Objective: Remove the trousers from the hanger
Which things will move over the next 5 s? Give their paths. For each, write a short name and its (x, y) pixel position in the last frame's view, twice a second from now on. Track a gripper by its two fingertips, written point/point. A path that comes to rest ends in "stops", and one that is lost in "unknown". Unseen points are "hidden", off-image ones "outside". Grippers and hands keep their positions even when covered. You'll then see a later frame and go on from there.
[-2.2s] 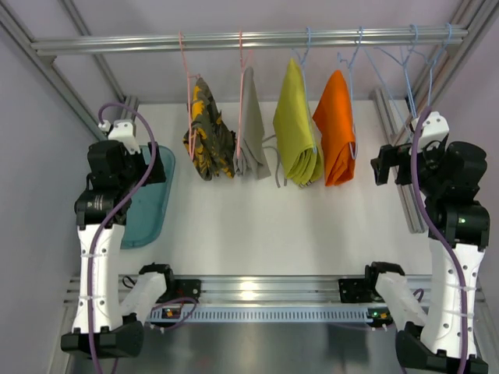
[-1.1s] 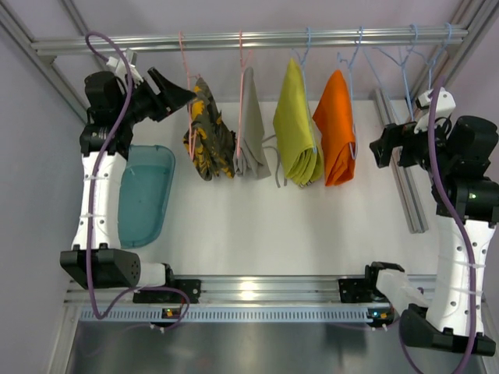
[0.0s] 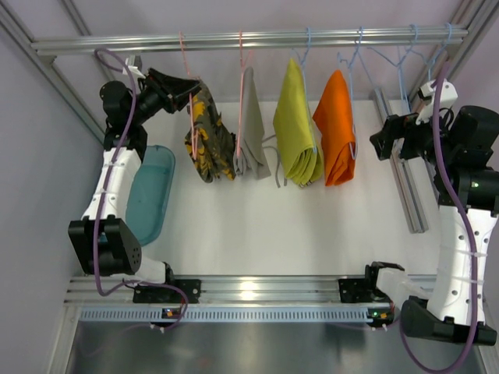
camouflage trousers: (210, 136) (209, 133) (205, 123) (206, 130) (211, 136) (205, 131) (199, 128) (200, 131) (204, 136) (214, 133) (215, 124)
pink hanger: (192, 97) (191, 95) (188, 91) (191, 111) (195, 128) (192, 129) (189, 130) (190, 129) (196, 123) (201, 112) (200, 102)
robot's left gripper: (199, 86)/(200, 82) (199, 80)/(199, 80) (196, 73)/(196, 73) (200, 98)/(200, 98) (204, 111)/(204, 111) (201, 110)/(201, 110) (197, 110)/(197, 110) (176, 107)/(185, 108) (147, 140)/(171, 140) (175, 173)/(200, 188) (188, 154)/(211, 170)
robot's right gripper: (372, 137)/(405, 130) (371, 136)/(404, 129) (365, 133)/(396, 123) (345, 116)/(366, 112) (258, 123)/(266, 118) (191, 141)/(197, 138) (173, 153)/(174, 153) (177, 153)/(177, 153) (182, 142)/(182, 142) (184, 130)/(184, 130) (182, 122)/(182, 122)

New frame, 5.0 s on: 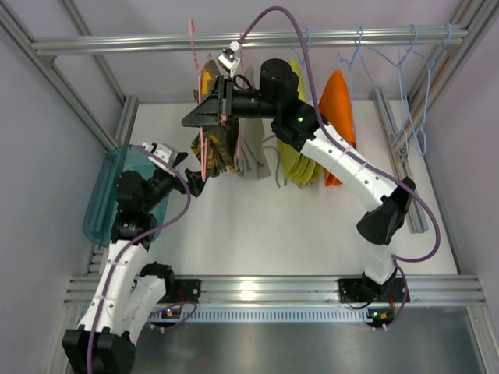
camouflage trousers: (215, 123) (214, 120) (212, 118) (208, 117) (197, 120) (168, 117) (133, 97) (100, 132) (87, 162) (88, 112) (81, 115)
pink hanger: (200, 101) (200, 99) (200, 99) (201, 102) (202, 108) (203, 119) (205, 130) (205, 135) stops
robot's left gripper: (188, 154)/(212, 170) (190, 144)/(213, 153) (195, 143)/(202, 145) (190, 136)/(191, 136) (181, 112)/(182, 112) (151, 81)/(152, 80) (90, 25)/(91, 24) (11, 33)/(13, 31) outside outside (13, 48)/(15, 46)
robot's right gripper: (182, 122)/(182, 122) (181, 121)/(181, 121) (181, 121)/(181, 121) (182, 120)/(182, 120) (184, 132)/(184, 132) (196, 141)/(196, 141) (201, 153)/(201, 153) (202, 160)/(202, 160) (200, 167)/(200, 167) stops

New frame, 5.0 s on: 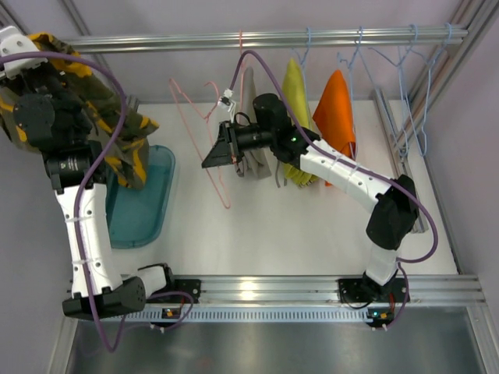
camouflage trousers: (82, 111) (99, 156) (129, 188) (127, 198) stops
pink hanger: (203, 139) (204, 138) (205, 137) (211, 136) (224, 130) (236, 153) (217, 173) (197, 185) (200, 176) (200, 171) (200, 168)
robot's left gripper: (13, 48)/(15, 46) (45, 104)/(48, 103) (95, 160)/(98, 159) (129, 192)/(134, 192) (121, 163)/(151, 159) (160, 139)/(184, 169) (169, 140)/(186, 173) (178, 156)/(178, 157) stops
robot's right gripper: (201, 166)/(201, 166) (201, 166)/(201, 166) (203, 165)/(203, 165) (208, 166)/(208, 166) (228, 167)/(228, 167) (250, 195)/(250, 195) (229, 211)/(229, 211) (212, 216)/(212, 215) (219, 195)/(225, 176) (239, 183)/(248, 163) (243, 184)/(243, 184)

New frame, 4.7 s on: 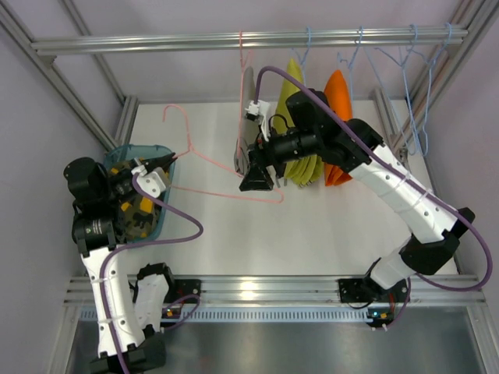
pink hanger: (200, 170) (200, 167) (243, 142) (295, 120) (343, 122) (390, 124) (415, 116) (425, 104) (435, 92) (429, 82) (415, 78)
blue hanger: (402, 87) (400, 87) (400, 87) (401, 87) (400, 87) (399, 87) (402, 88) (413, 88) (423, 89) (424, 90) (420, 90)
robot's left gripper: (177, 155)/(177, 155) (174, 150)/(179, 159) (167, 126)/(187, 155) (155, 88)/(176, 101) (180, 91)/(199, 102) (178, 94)/(199, 105) (176, 98)/(197, 111) stops
robot's right gripper: (240, 187)/(247, 171) (243, 184)/(243, 184) (269, 169)/(269, 169) (335, 157)/(335, 157) (411, 182)/(411, 182) (414, 187)/(414, 187) (409, 147)/(409, 147) (416, 127)/(416, 127) (443, 119)/(443, 119) (423, 111)/(423, 111) (415, 109)/(415, 109)

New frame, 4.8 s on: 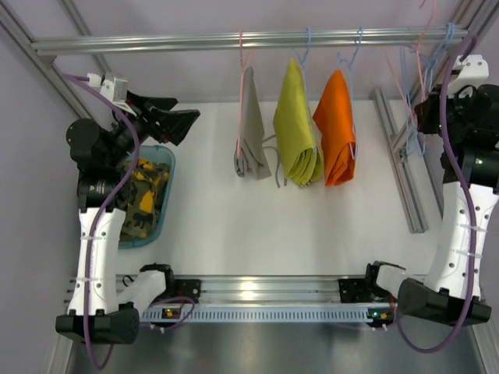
pink hanger: (414, 76) (416, 83) (417, 89) stops
grey trousers: (252, 131) (252, 131) (252, 131) (252, 131) (252, 132) (251, 129) (251, 123) (246, 130) (236, 144) (240, 149) (240, 159)
pink hanger: (242, 95) (242, 95) (242, 95) (242, 95) (243, 95) (243, 90) (243, 83) (237, 95) (228, 119) (230, 123) (232, 127)
robot's left gripper: (176, 99)/(198, 111) (177, 102)/(199, 114) (183, 106)/(203, 115) (216, 100)/(230, 104) (247, 107)/(255, 106) (256, 103)/(258, 103) (259, 85)/(259, 85) (249, 110)/(249, 109) (243, 128)/(243, 128) (245, 130)/(245, 130) (248, 131)/(248, 132)
robot's right gripper: (419, 107)/(419, 107) (412, 123)/(412, 123) (413, 127)/(433, 130) (402, 109)/(438, 108) (391, 114)/(424, 112) (387, 116)/(417, 114) (381, 114)/(408, 111) (373, 108)/(396, 106) (282, 105)/(298, 98) (223, 109)/(233, 107) (213, 106)/(213, 106)

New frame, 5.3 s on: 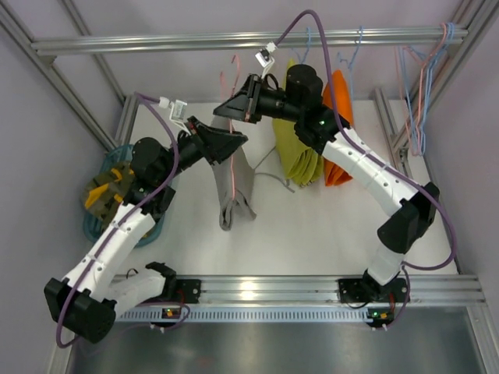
grey trousers: (232, 171) (245, 173) (242, 164) (244, 162) (244, 163) (244, 162) (245, 163) (245, 166) (237, 154) (183, 118) (122, 109)
pink hanger: (231, 128) (243, 119) (249, 112) (249, 110) (249, 109) (252, 108) (253, 111) (254, 114) (257, 136) (260, 155) (257, 166)
robot's left gripper: (241, 133)/(246, 137) (198, 156)/(218, 180) (220, 180)/(233, 208) (228, 178)/(240, 205) (232, 177)/(240, 188) (231, 179)/(233, 182) (232, 181)/(236, 187) (234, 183)/(234, 183) (216, 110)/(216, 110) (156, 32)/(156, 32) (49, 14)/(49, 14)
robot's right gripper: (214, 110)/(214, 110) (228, 101)/(228, 102) (234, 93)/(234, 93) (237, 90)/(237, 90) (238, 90)/(238, 90) (241, 88)/(242, 89) (241, 94)/(242, 94) (242, 96)/(242, 96) (244, 119)/(244, 119) (247, 143)/(248, 143) (240, 161)/(241, 161)

